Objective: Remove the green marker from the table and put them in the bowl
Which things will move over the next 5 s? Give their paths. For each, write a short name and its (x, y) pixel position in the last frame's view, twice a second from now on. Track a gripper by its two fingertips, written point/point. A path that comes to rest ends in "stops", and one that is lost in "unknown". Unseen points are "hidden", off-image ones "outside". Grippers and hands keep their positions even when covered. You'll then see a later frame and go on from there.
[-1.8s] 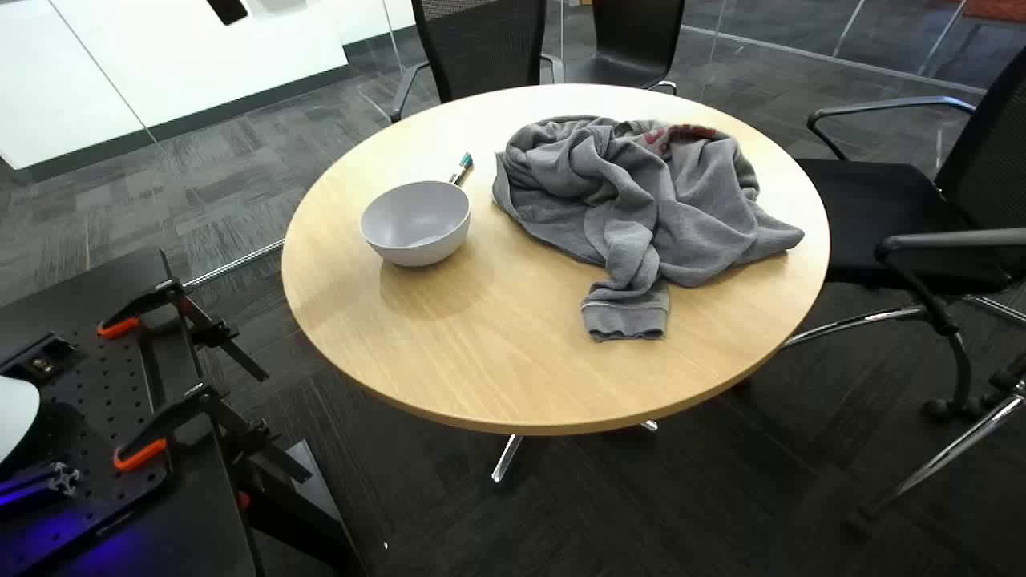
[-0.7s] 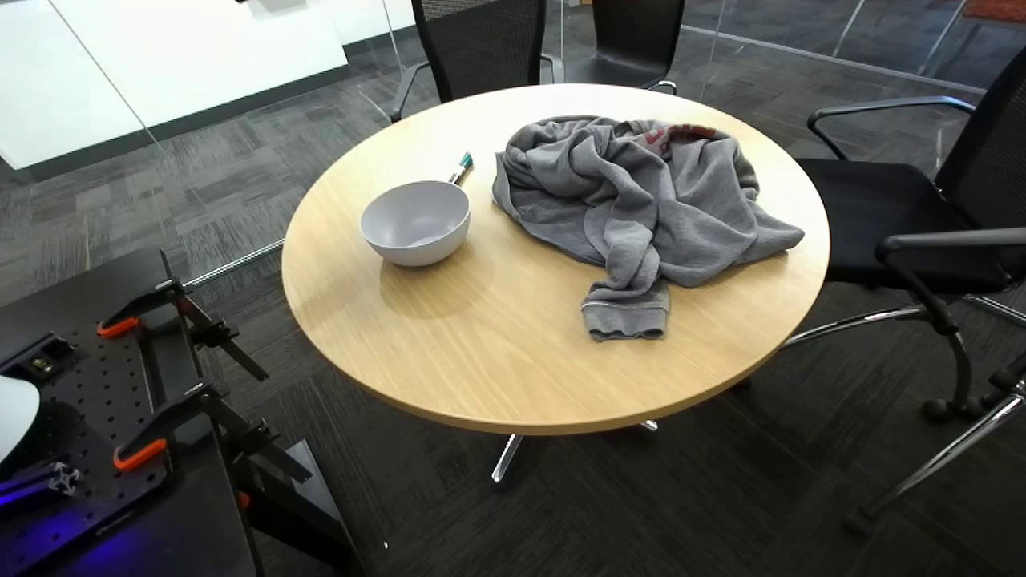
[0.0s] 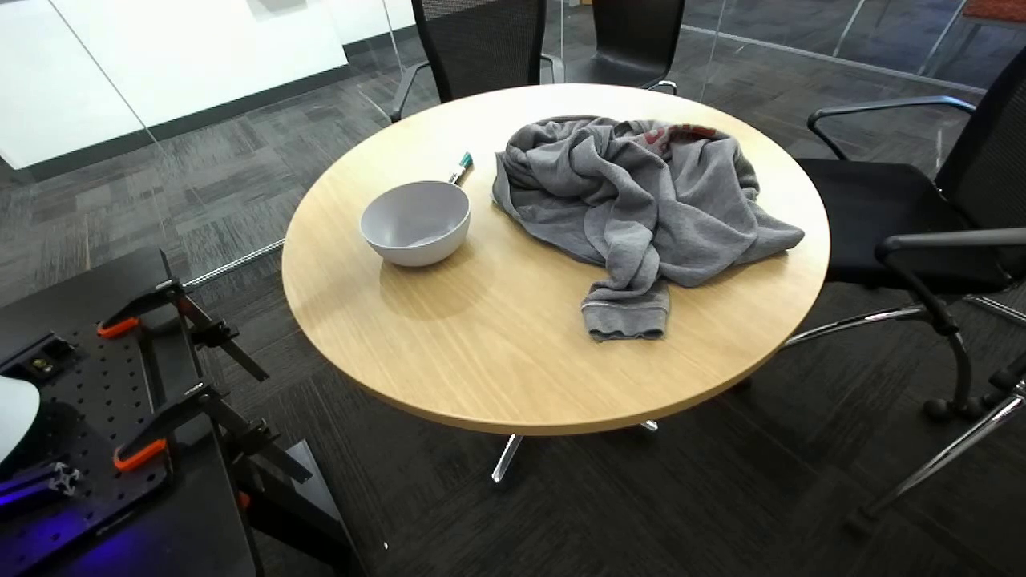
gripper: outside outside/(372, 4) (427, 35)/(373, 37) (432, 57)/(379, 58) (434, 60)/(381, 63) (456, 85)/(405, 91) (468, 101)/(420, 105) (483, 132)/(438, 132) (477, 151)/(432, 150) (472, 161)/(429, 159) (474, 166)/(431, 163)

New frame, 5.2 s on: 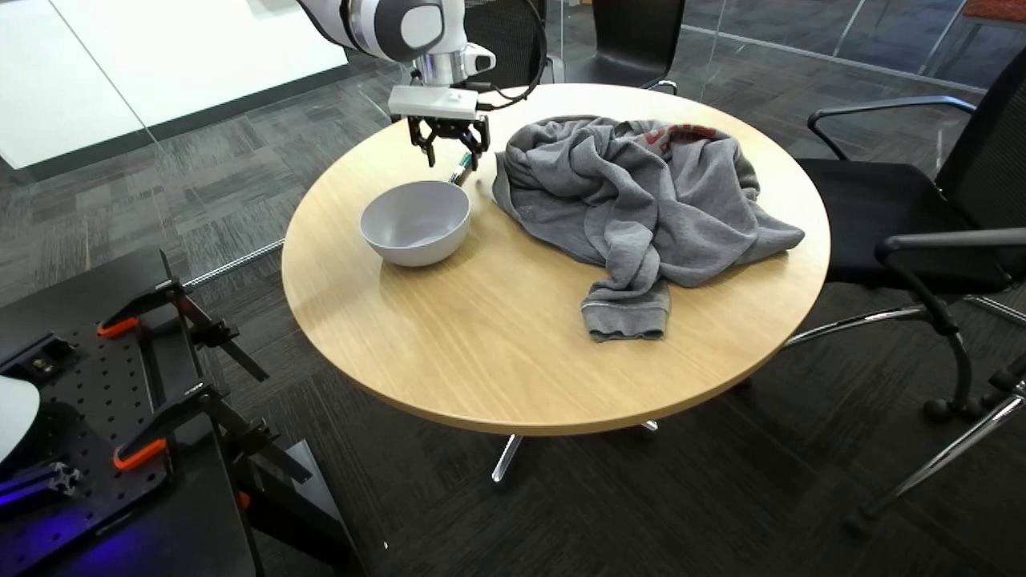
green marker: (460, 170) (459, 170) (460, 156) (445, 110) (416, 80) (418, 102) (420, 124) (419, 148) (413, 173) (406, 200) (417, 218)
gripper: (474, 168)/(434, 165) (466, 171)/(450, 170) (470, 156)/(461, 155) (454, 105)/(444, 105) (421, 73)/(410, 72) (420, 100)/(408, 100) (433, 134)/(421, 135) (431, 140)/(420, 141) (429, 165)/(418, 165) (416, 194)/(405, 194) (419, 206)/(401, 207)

